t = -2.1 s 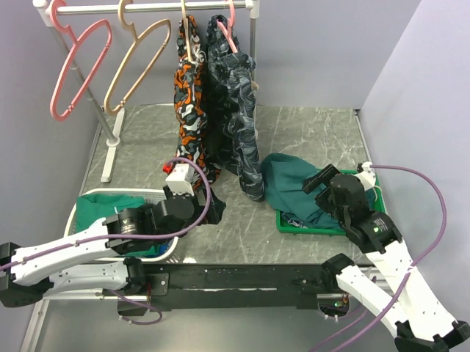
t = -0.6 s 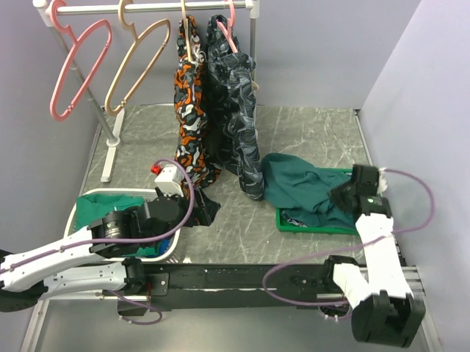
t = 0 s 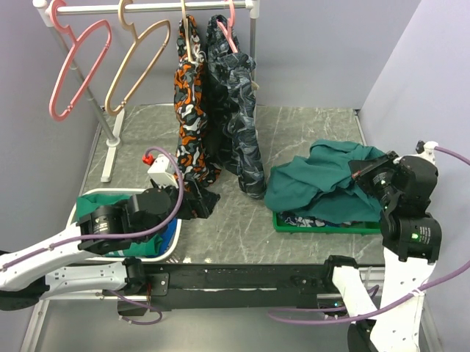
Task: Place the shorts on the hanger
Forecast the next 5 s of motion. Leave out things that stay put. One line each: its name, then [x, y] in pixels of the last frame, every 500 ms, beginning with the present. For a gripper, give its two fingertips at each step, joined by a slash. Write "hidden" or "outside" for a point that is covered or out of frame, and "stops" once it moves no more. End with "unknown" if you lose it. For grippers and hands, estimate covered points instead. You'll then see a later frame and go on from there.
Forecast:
teal shorts: [325, 183] [288, 194] [260, 208] [251, 215] [251, 215] [251, 215] [251, 215] [253, 213] [258, 190] [250, 170] [235, 206]
robot's left gripper: [194, 194]/[219, 195] [198, 188]/[224, 189] [196, 186]/[221, 185] [210, 205]/[234, 206] [221, 195]/[242, 194] [230, 193]/[249, 191] [236, 193]/[252, 193] [238, 192]/[238, 192] [230, 140]/[230, 140] [218, 136]/[218, 136] [202, 211]/[202, 211]
robot's right gripper: [352, 162]/[352, 162] [312, 170]/[312, 170] [259, 194]/[266, 193] [257, 221]/[280, 217] [244, 211]/[269, 206] [274, 218]/[275, 218] [281, 222]/[282, 222] [293, 213]/[294, 213] [305, 136]/[306, 136] [292, 157]/[293, 157] [278, 196]/[295, 202]

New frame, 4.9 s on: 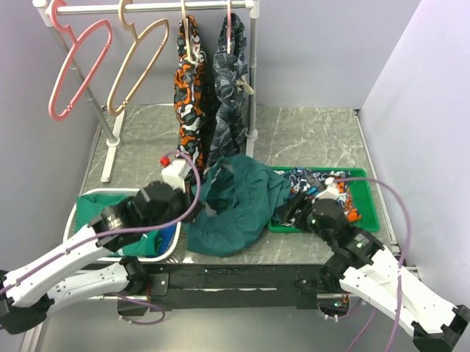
teal shorts: [236, 205] [231, 210] [230, 211] [229, 207] [228, 175] [230, 200] [230, 209] stops
robot's left gripper: [204, 205]/[204, 205] [202, 212]/[202, 212] [199, 207]/[199, 207] [179, 194]/[179, 194] [167, 129]/[167, 129] [191, 195]/[191, 195] [182, 174]/[201, 177] [98, 62]/[130, 54] [103, 56]/[126, 50] [115, 66]/[134, 63] [131, 71]/[139, 70]
robot's right gripper: [277, 208]/[293, 214] [241, 180]/[259, 178] [223, 176]/[241, 170] [253, 166]/[253, 166] [284, 111]/[284, 111] [282, 199]/[282, 199] [280, 195]/[280, 195] [279, 193]/[279, 193] stops

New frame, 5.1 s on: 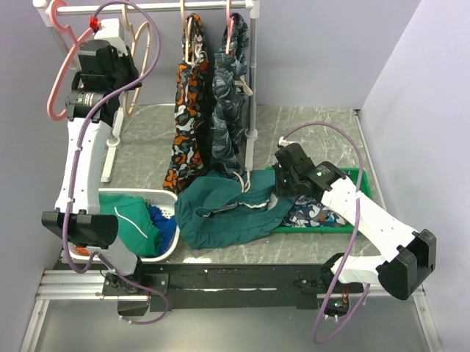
beige hanger: [134, 60] [130, 59] [130, 60] [130, 73] [137, 100] [168, 124] [221, 151] [212, 183] [212, 209] [219, 206] [225, 201]
robot's left gripper: [132, 73]/[137, 72] [131, 73]/[132, 73] [128, 67]/[129, 67] [130, 89]/[131, 89] [112, 124]/[113, 124] [144, 157]/[145, 157] [200, 165]/[200, 166] [187, 195]/[188, 195] [190, 219]/[190, 219] [201, 214]/[201, 214] [211, 209]/[212, 209]
robot's right gripper: [278, 193]/[278, 193] [277, 193]/[277, 193] [277, 193]/[277, 193] [278, 193]/[278, 193] [279, 191]/[279, 191] [285, 192]/[285, 192] [286, 193]/[286, 193] [287, 193]/[287, 193] [286, 187]/[286, 187] [279, 183]/[279, 183] [256, 168]/[256, 168]

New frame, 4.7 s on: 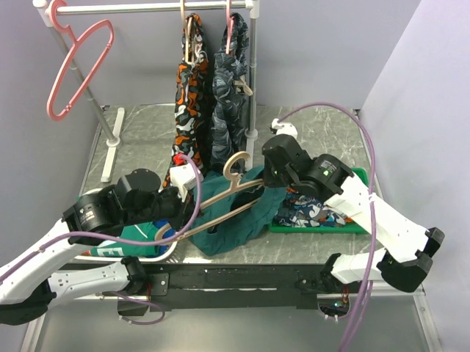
teal shorts: [236, 209] [237, 206] [245, 207] [247, 207] [248, 206] [249, 206] [250, 207] [250, 206] [253, 202] [256, 198] [259, 196]
beige hanger: [222, 203] [226, 200] [235, 207] [246, 213] [259, 226] [266, 232] [267, 233] [267, 232] [261, 209] [261, 193] [266, 182]
robot's left gripper: [204, 212]/[204, 212] [216, 208]/[216, 208] [228, 219]/[229, 219] [238, 224]/[239, 225] [247, 225]/[255, 235] [220, 212]/[240, 222] [212, 230]/[230, 236] [215, 236]/[227, 240] [217, 235]/[217, 235] [211, 229]/[211, 229] [228, 201]/[230, 202]
robot's right gripper: [265, 176]/[265, 176] [252, 165]/[254, 165] [271, 171]/[294, 177] [289, 173]/[308, 188] [292, 191]/[293, 192] [297, 196]/[298, 197] [295, 196]/[296, 197] [297, 194]/[298, 195] [305, 171]/[305, 173] [308, 165]/[308, 166] [311, 161]/[312, 162]

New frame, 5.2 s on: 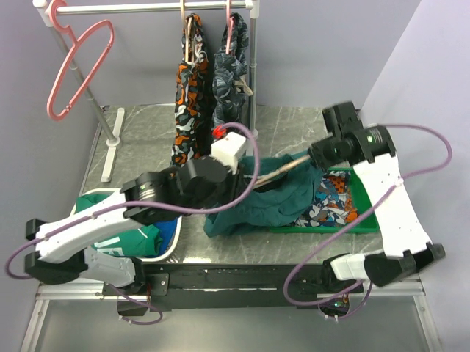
teal shorts: [261, 197] [257, 196] [255, 200] [256, 200] [256, 200] [253, 197] [245, 199] [235, 202] [227, 207] [220, 222] [211, 231]
beige hanger: [268, 177] [263, 176] [257, 183] [258, 184] [258, 185] [251, 178] [244, 177] [236, 177] [229, 183] [220, 200] [207, 209]
robot's left gripper: [238, 182]/[246, 186] [222, 165]/[248, 183] [199, 197]/[218, 215] [219, 203]/[229, 215] [234, 205]/[234, 205] [225, 204]/[226, 204] [214, 202]/[215, 203] [205, 201]/[205, 201] [195, 207]/[195, 207] [181, 228]/[182, 228] [169, 238]/[169, 239]
robot's right gripper: [309, 158]/[310, 160] [300, 156]/[301, 157] [296, 161]/[297, 162] [295, 162]/[296, 163] [294, 162]/[295, 164] [289, 142]/[306, 155] [278, 172]/[298, 173] [278, 159]/[278, 159] [279, 146]/[286, 146] [252, 139]/[268, 136] [208, 133]/[222, 127]

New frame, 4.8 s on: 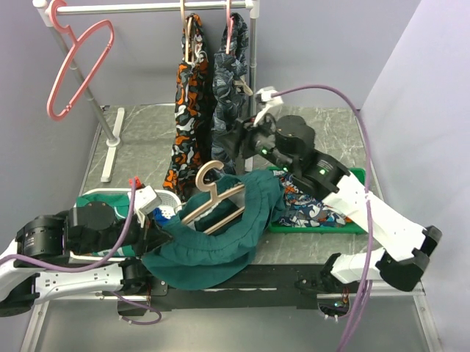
teal shorts: [216, 229] [203, 235] [194, 238] [191, 232] [188, 219] [185, 206] [181, 203] [174, 201] [161, 183] [153, 162] [145, 150]
beige hanger: [213, 208] [196, 212] [184, 214] [175, 203] [167, 183] [160, 162] [156, 157] [143, 152] [126, 126] [116, 101] [117, 82]
orange camouflage shorts: [191, 110] [191, 110] [191, 109] [195, 106] [197, 99] [198, 92] [198, 92] [198, 92] [198, 92] [198, 93] [200, 98]
dark grey patterned shorts: [228, 103] [228, 103] [228, 103] [231, 102] [235, 99] [238, 97] [239, 97] [239, 97] [238, 95] [239, 95] [242, 98]
robot's left gripper: [173, 236]/[174, 236] [154, 240]/[155, 240] [140, 243]/[140, 244] [137, 239]/[137, 239] [129, 221]/[129, 221] [127, 197]/[127, 197] [124, 191]/[124, 192] [116, 195]/[116, 195] [114, 169]/[115, 169] [125, 145]/[126, 145] [128, 128]/[128, 128]
robot's right gripper: [218, 136]/[232, 131] [187, 128]/[201, 120] [156, 143]/[169, 135] [183, 136]/[201, 133] [208, 127]/[225, 128] [217, 121]/[234, 124] [218, 121]/[235, 125] [216, 123]/[233, 127] [216, 123]/[233, 127] [218, 130]/[234, 134] [220, 132]/[236, 136]

